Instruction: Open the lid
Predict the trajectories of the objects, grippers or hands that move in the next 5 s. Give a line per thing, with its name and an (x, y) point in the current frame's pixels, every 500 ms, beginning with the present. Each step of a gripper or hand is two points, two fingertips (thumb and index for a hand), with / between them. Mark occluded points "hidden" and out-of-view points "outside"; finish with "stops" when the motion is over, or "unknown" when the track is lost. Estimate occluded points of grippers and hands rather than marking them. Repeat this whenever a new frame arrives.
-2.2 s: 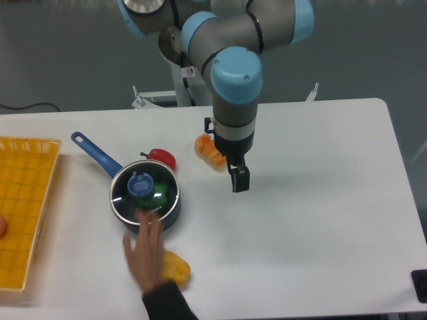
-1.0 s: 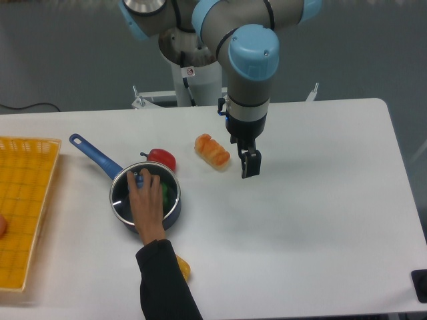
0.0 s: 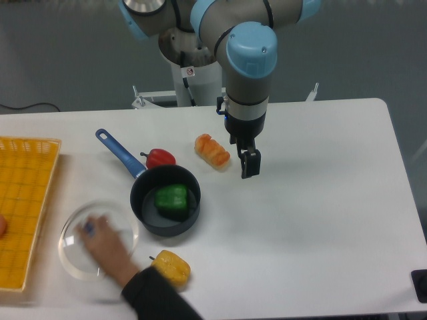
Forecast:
glass lid with blue knob: (99, 240) (98, 247) (98, 255) (98, 258) (98, 258) (98, 258) (98, 258) (116, 256) (185, 235) (254, 213) (284, 203)
dark saucepan with blue handle: (159, 194) (159, 194) (159, 194) (159, 194) (194, 199) (261, 204) (292, 204) stops
green bell pepper: (173, 201) (158, 196) (142, 190) (115, 195) (98, 201) stops
yellow bell pepper: (171, 269) (171, 269) (171, 269) (171, 269) (171, 269) (171, 269) (171, 269) (171, 269) (171, 269) (171, 269) (172, 243)
human hand: (84, 242)/(78, 227) (103, 227)/(103, 207) (122, 213)/(127, 187) (142, 199)/(147, 173) (204, 210)/(213, 190) (259, 233)/(276, 217) (133, 263)/(137, 238) (112, 256)/(116, 233) (178, 233)/(186, 211) (243, 210)/(257, 190) (226, 217)/(239, 193)

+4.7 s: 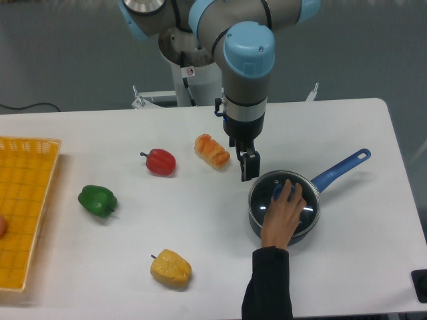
yellow bell pepper: (171, 269) (172, 222) (175, 196) stops
human hand: (272, 199)/(288, 180) (189, 231)/(199, 203) (143, 249)/(149, 216) outside outside outside outside outside outside outside outside
gripper: (245, 178)/(234, 147) (251, 177)/(242, 145) (251, 177)/(242, 145) (244, 179)/(234, 147) (236, 183)/(223, 151) (250, 193)/(237, 162) (276, 188)/(267, 157) (273, 190)/(264, 158) (269, 190)/(260, 159) (285, 194)/(278, 162) (300, 215)/(296, 181)

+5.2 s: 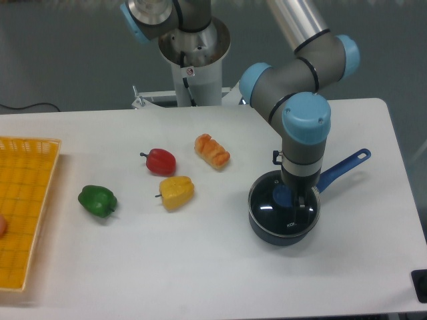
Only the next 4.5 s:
glass lid with blue knob: (284, 203) (284, 203) (284, 203) (284, 203) (283, 204) (279, 202) (267, 204) (253, 207) (229, 211) (213, 211)
gripper: (299, 219)/(296, 185) (295, 218)/(292, 185) (289, 214)/(287, 181) (288, 212)/(286, 182) (286, 208)/(285, 186) (283, 205)/(282, 183) (273, 205)/(271, 183) (256, 209)/(253, 187) (231, 213)/(227, 191) (217, 213)/(214, 191)

